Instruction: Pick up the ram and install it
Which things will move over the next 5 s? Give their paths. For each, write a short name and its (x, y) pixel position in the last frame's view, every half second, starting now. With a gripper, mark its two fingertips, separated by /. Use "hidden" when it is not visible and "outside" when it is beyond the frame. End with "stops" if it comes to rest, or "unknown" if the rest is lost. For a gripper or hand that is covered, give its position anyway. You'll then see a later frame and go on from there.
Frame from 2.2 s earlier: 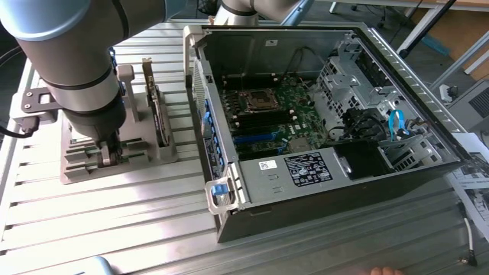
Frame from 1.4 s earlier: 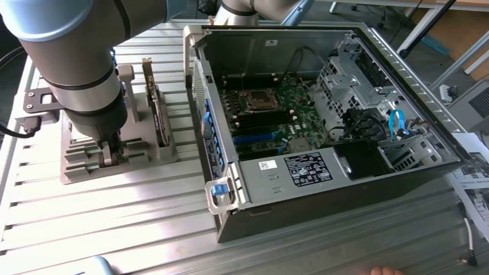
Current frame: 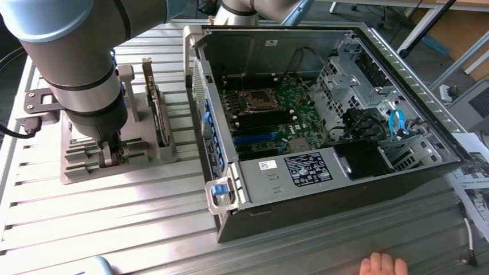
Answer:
gripper: (117, 156)/(118, 162) (117, 157)/(118, 161) (117, 158)/(118, 160) (117, 158)/(118, 160) (117, 158)/(117, 159) (117, 158)/(117, 159) (117, 157)/(117, 158) (117, 156)/(117, 157) (116, 155)/(116, 155) stops

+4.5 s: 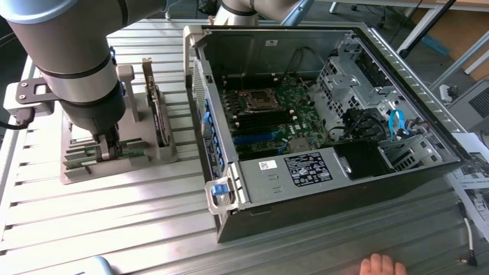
green RAM stick: (104, 159) (103, 157) (103, 156) (102, 154) (101, 152) (100, 150) (99, 148) (97, 146) (96, 144) (95, 142) (94, 139)
gripper: (115, 153)/(116, 154) (115, 152)/(115, 153) (114, 150)/(114, 151) (113, 148)/(114, 148) (113, 146)/(113, 147) (112, 144)/(112, 145) (111, 142)/(111, 143) (111, 140)/(111, 141) (110, 137)/(110, 138) (109, 135)/(109, 135) (108, 132)/(108, 133)

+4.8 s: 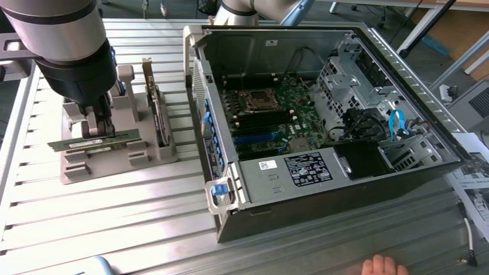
green RAM stick: (95, 141) (93, 137) (91, 133) (89, 131) (87, 127) (85, 124) (84, 121) (82, 118) (80, 113) (77, 109) (75, 106)
gripper: (108, 133)/(108, 134) (107, 129)/(107, 130) (106, 126)/(106, 127) (105, 123)/(105, 124) (104, 120)/(104, 121) (103, 117)/(103, 118) (101, 113)/(101, 114) (100, 109)/(100, 110) (98, 104)/(98, 105) (96, 99)/(96, 100) (94, 94)/(94, 95)

